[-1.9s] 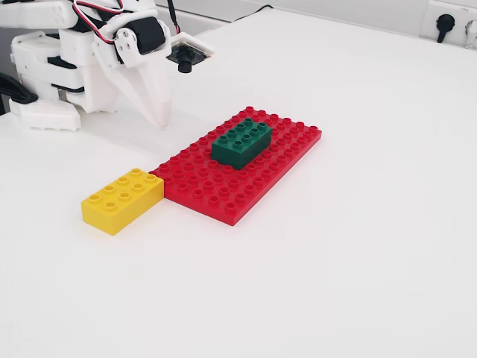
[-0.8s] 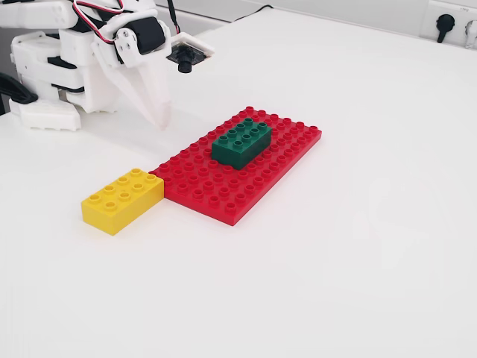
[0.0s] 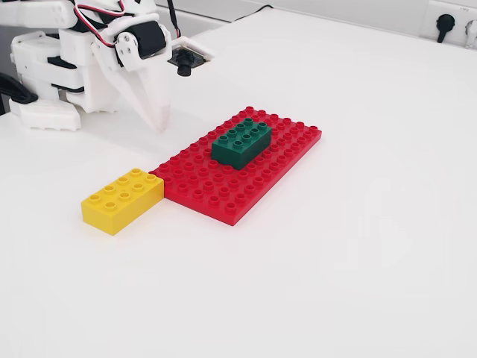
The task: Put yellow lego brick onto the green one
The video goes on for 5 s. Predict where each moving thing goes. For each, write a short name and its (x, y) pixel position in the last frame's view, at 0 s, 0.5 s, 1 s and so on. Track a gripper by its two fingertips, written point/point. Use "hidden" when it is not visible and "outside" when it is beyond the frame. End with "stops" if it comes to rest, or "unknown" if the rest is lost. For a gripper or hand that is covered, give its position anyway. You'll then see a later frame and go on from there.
white robot gripper: (158, 132)/(163, 129) (159, 128)/(164, 125) (151, 41)/(173, 17) (75, 118)/(107, 88) (41, 148)/(95, 143) (64, 158)/(118, 160) (86, 167)/(140, 177) (109, 177)/(162, 195) (98, 189)/(143, 212) (96, 188)/(138, 216) (97, 188)/(138, 216)

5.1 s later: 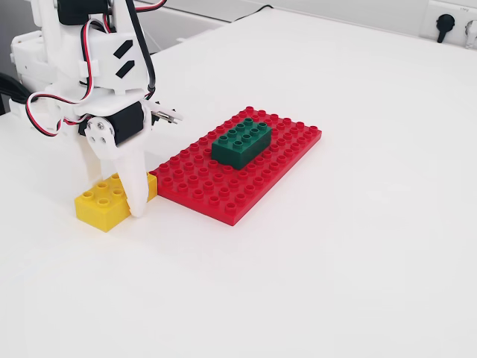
yellow lego brick: (116, 197) (113, 196) (132, 137) (188, 83) (227, 99) (243, 110) (249, 108) (245, 115) (243, 119) (242, 122) (242, 123)
white robot gripper: (97, 188)/(138, 216) (97, 189)/(133, 214) (113, 133)/(153, 153) (166, 82)/(209, 97) (206, 96)/(246, 113) (225, 106)/(263, 123) (230, 104)/(268, 121) (226, 111)/(264, 128) (224, 115)/(261, 133) stops

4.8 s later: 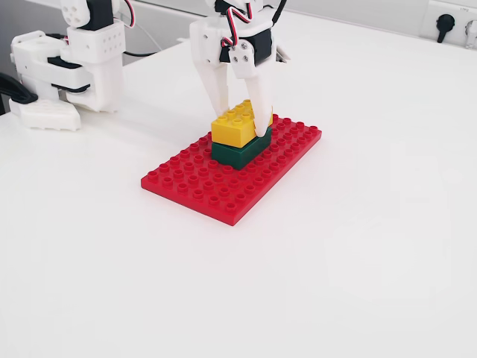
white robot gripper: (224, 118)/(261, 136) (223, 117)/(269, 133) (223, 117)/(274, 131) (220, 111)/(271, 124) (209, 81)/(261, 83) (191, 35)/(236, 24) (165, 55)/(174, 50) (165, 96)/(172, 92) (165, 129)/(170, 125) stops

